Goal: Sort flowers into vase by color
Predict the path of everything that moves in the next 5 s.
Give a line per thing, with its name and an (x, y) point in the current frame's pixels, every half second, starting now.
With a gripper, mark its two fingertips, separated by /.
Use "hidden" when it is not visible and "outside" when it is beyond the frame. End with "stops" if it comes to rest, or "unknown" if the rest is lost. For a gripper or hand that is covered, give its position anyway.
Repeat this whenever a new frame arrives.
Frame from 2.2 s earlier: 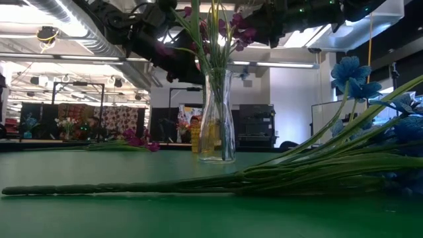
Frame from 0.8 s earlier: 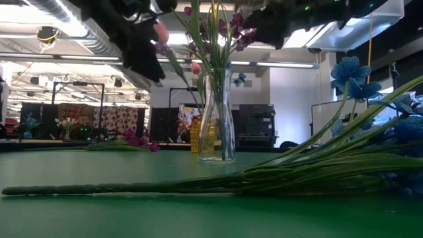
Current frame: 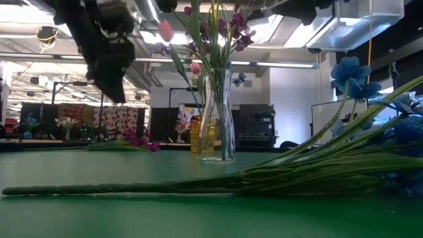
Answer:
robot's left gripper: (119, 102)/(124, 102) (114, 116)/(119, 114) (124, 109)/(129, 105) (125, 87)/(131, 82) (129, 71)/(134, 63) (131, 67)/(135, 58) (132, 66)/(136, 58) (132, 66)/(136, 58) (132, 66)/(137, 57) (136, 62)/(140, 52) (137, 61)/(141, 52)
robot's right gripper: outside/(273, 12) (296, 22)/(290, 40) (358, 62)/(357, 81) outside outside outside outside outside outside (349, 62)/(349, 63) outside

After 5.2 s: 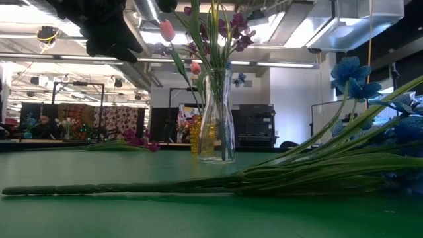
purple flower bunch: (120, 143) (120, 143) (120, 143) (120, 143) (120, 143) (120, 143) (120, 143) (120, 143) (121, 143) (119, 140) (122, 98)
dark tulip with green leaves: hidden (231, 17) (228, 24) (231, 33) (233, 36) (233, 36) (223, 37) (212, 38) (205, 38) stops
robot's left gripper: (137, 61)/(141, 52) (136, 61)/(141, 52) (136, 61)/(141, 52) (136, 62)/(141, 52) (130, 72)/(137, 68) (117, 98)/(127, 97) (108, 130)/(117, 131) (93, 143)/(101, 146) (90, 149)/(96, 151) (94, 150)/(94, 150) (106, 112)/(107, 112)
robot's right gripper: outside outside outside (231, 8)/(234, 20) outside/(264, 21) (275, 7)/(278, 28) (275, 16)/(280, 31) (277, 12)/(281, 28) stops

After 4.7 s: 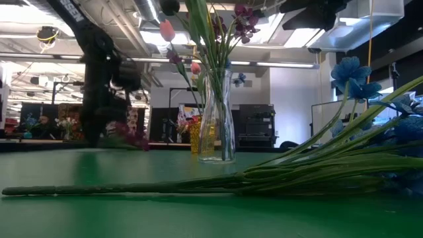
purple flower bunch: (117, 139) (126, 71) hidden hidden hidden hidden hidden hidden hidden hidden hidden
robot's left gripper: (92, 144)/(93, 144) (115, 86)/(115, 86) (135, 12)/(136, 11) outside outside outside outside outside outside stops
robot's right gripper: (280, 12)/(283, 29) (280, 12)/(283, 28) outside outside outside outside outside outside outside outside outside

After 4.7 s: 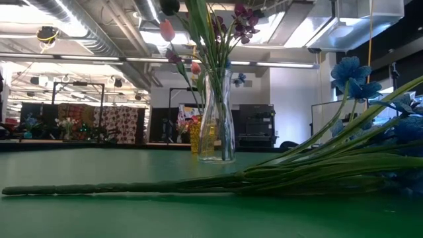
purple flower bunch: hidden hidden hidden hidden hidden hidden (237, 13) (235, 13) (231, 13) (224, 16) (222, 23)
robot's right gripper: outside outside outside outside outside outside (229, 18)/(229, 20) (229, 12)/(228, 14) (227, 17)/(227, 19) (215, 21)/(215, 22) (215, 35)/(215, 36)

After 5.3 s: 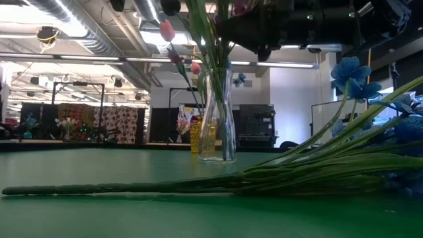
purple flower bunch: (223, 23) (224, 31) (225, 37) stops
robot's left gripper: outside outside outside outside outside outside outside (164, 56)/(149, 36) (170, 117)/(151, 97) (162, 180)/(134, 182) (149, 183)/(134, 197)
robot's right gripper: (217, 30)/(217, 34) (217, 33)/(218, 46) (226, 39)/(227, 52) (255, 40)/(253, 55) (274, 33)/(271, 49) (290, 18)/(285, 36) (290, 20)/(286, 36) stops

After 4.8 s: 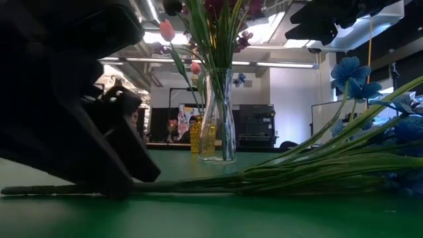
blue flower bunch: (324, 152) (331, 152) (330, 141) (324, 151) (324, 151) (324, 151) (324, 151) (321, 150) (306, 135) (323, 30) hidden
robot's left gripper: (151, 186)/(124, 199) (145, 188)/(139, 194) (149, 126)/(149, 126) outside (150, 47)/(150, 47) (181, 96)/(174, 90) (199, 138)/(188, 135) (196, 181)/(189, 187) (190, 185)/(190, 185) (192, 38)/(192, 38) outside
robot's right gripper: (291, 22)/(286, 37) (291, 24)/(286, 38) (291, 24)/(286, 38) (291, 24)/(286, 38) (291, 24)/(286, 38) (291, 24)/(286, 38) (290, 22)/(286, 38) (290, 22)/(286, 38) (290, 22)/(286, 38) (290, 11)/(284, 30) outside

